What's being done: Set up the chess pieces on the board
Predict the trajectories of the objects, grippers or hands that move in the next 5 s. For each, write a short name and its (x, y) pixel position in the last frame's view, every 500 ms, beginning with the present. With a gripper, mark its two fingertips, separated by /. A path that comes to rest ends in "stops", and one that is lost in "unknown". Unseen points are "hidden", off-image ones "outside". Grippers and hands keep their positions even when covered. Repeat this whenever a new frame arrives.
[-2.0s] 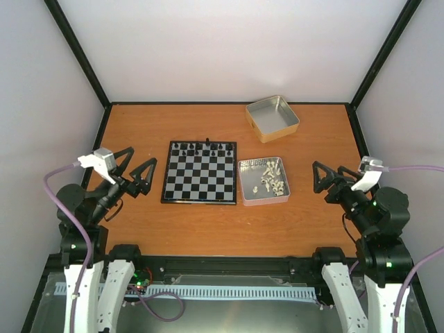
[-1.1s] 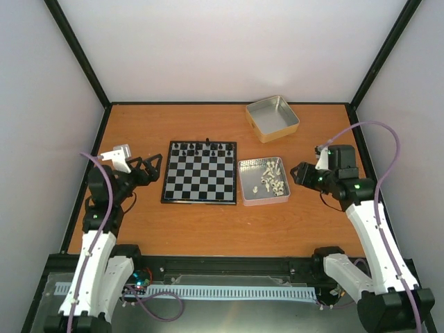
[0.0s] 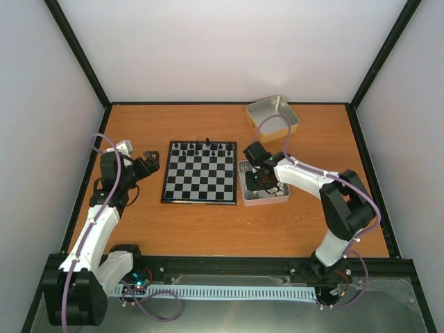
white chess rook: (255, 189) hidden hidden hidden hidden hidden hidden (228, 194) stops
left gripper: (148, 153)/(158, 153) (148, 153)/(159, 153) (146, 148)/(157, 148) (142, 146)/(152, 144) stops
right gripper: (251, 189)/(258, 189) (252, 189)/(257, 189) (246, 179)/(251, 179) (234, 183)/(238, 183) (224, 187)/(228, 187) (223, 191)/(228, 191) (224, 195)/(229, 194) (234, 188)/(241, 187) (255, 179)/(262, 179) (257, 182)/(264, 182) (258, 183)/(262, 182)

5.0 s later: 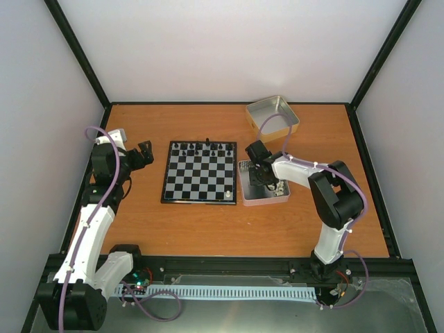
white chess pawn: hidden hidden (212, 175) (211, 175) hidden hidden hidden (204, 169) hidden hidden hidden
left gripper: (140, 144)/(150, 142) (150, 145)/(170, 144) (191, 158)/(194, 164) (207, 166)/(206, 173) (209, 169)/(208, 175) (210, 172)/(210, 176) (206, 169)/(205, 172) (200, 168)/(199, 172) (189, 173)/(189, 177) (179, 178)/(179, 182) (172, 182)/(172, 185)
right gripper: (258, 183)/(262, 182) (248, 171)/(250, 176) (224, 173)/(224, 177) (212, 174)/(212, 178) (210, 174)/(210, 178) (208, 173)/(209, 178) (214, 169)/(213, 176) (219, 167)/(217, 174) (223, 168)/(222, 174) (227, 168)/(227, 173) (231, 168)/(231, 173)

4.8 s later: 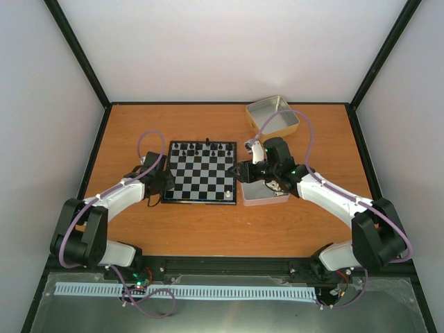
left gripper: (172, 182)/(172, 185) (172, 182)/(172, 186) (173, 182)/(173, 186) (172, 183)/(172, 187) (172, 183)/(172, 187) (172, 179)/(172, 185) (174, 161)/(174, 168) (175, 161)/(175, 169) (176, 161)/(176, 169) (166, 154)/(170, 159) (158, 150)/(165, 152)
right gripper: (230, 169)/(230, 173) (233, 168)/(234, 172) (237, 167)/(237, 171) (238, 166)/(239, 171) (239, 166)/(240, 171) (246, 167)/(248, 172) (263, 178)/(269, 179) (266, 184)/(271, 184) (266, 184)/(270, 184) (247, 182)/(250, 182) (228, 186)/(231, 186)

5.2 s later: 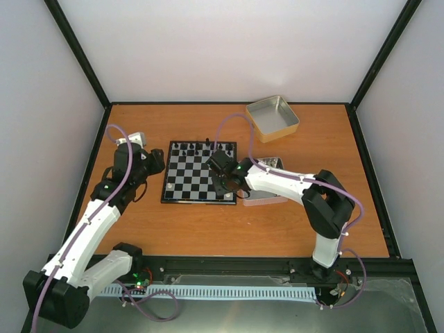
left gripper: (155, 150)/(163, 151) (157, 151)/(165, 153) (158, 152)/(165, 154) (158, 152)/(165, 154) (159, 152)/(166, 154) (160, 152)/(167, 155) (160, 152)/(168, 155) (160, 152)/(168, 155) (161, 152)/(169, 156) (178, 157)/(184, 162) (217, 169)/(219, 174)
right gripper: (220, 192)/(223, 191) (223, 192)/(226, 191) (225, 192)/(229, 191) (228, 188)/(234, 187) (249, 174)/(255, 175) (262, 175)/(269, 175) (262, 175)/(270, 175) (264, 176)/(270, 176) (263, 176)/(268, 176) (258, 175)/(262, 176) (255, 172)/(258, 176)

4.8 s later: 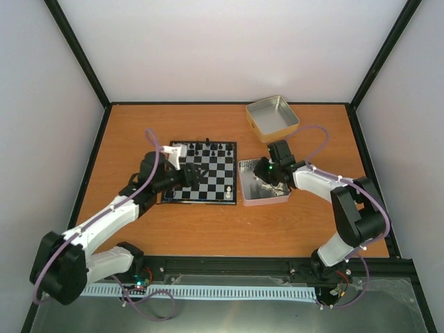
white chess rook: (256, 178) (256, 173) (259, 172) (260, 172) (260, 172) (259, 173) (234, 183) hidden hidden hidden hidden
left gripper: (205, 167)/(207, 172) (242, 174)/(243, 178) (254, 173)/(255, 177) (258, 173)/(258, 177) (260, 173)/(260, 176) (259, 175)/(259, 178) (231, 183)/(232, 187) (190, 194)/(190, 198) (169, 197)/(169, 201) (168, 192)/(168, 197) (168, 192)/(168, 196)
right gripper: (255, 174)/(257, 178) (257, 167)/(259, 173) (260, 168)/(262, 175) (261, 168)/(262, 175) (261, 168)/(263, 175) (261, 166)/(264, 176) (263, 159)/(268, 170) (266, 159)/(271, 169) (268, 161)/(273, 171) (271, 163)/(275, 173) (271, 164)/(275, 174)

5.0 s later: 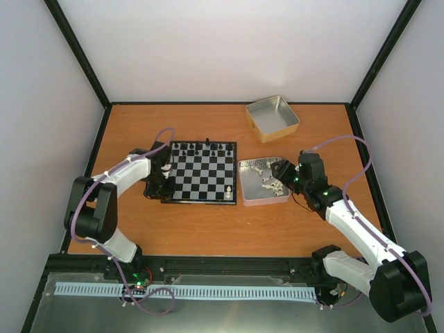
left gripper: (168, 192)/(168, 196) (168, 191)/(168, 196) (169, 191)/(169, 196) (169, 188)/(169, 194) (174, 162)/(174, 169) (177, 162)/(175, 171) (178, 161)/(175, 170) (178, 161)/(176, 170) (178, 161)/(176, 170) (171, 157)/(172, 165) (153, 154)/(162, 153)
right gripper: (271, 164)/(275, 174) (272, 164)/(275, 175) (272, 166)/(275, 176) (273, 166)/(275, 176) (272, 165)/(271, 175) (266, 168)/(270, 173) (271, 172)/(278, 175) (273, 171)/(278, 174) (265, 166)/(269, 168) (232, 181)/(235, 182) (214, 195)/(218, 196)

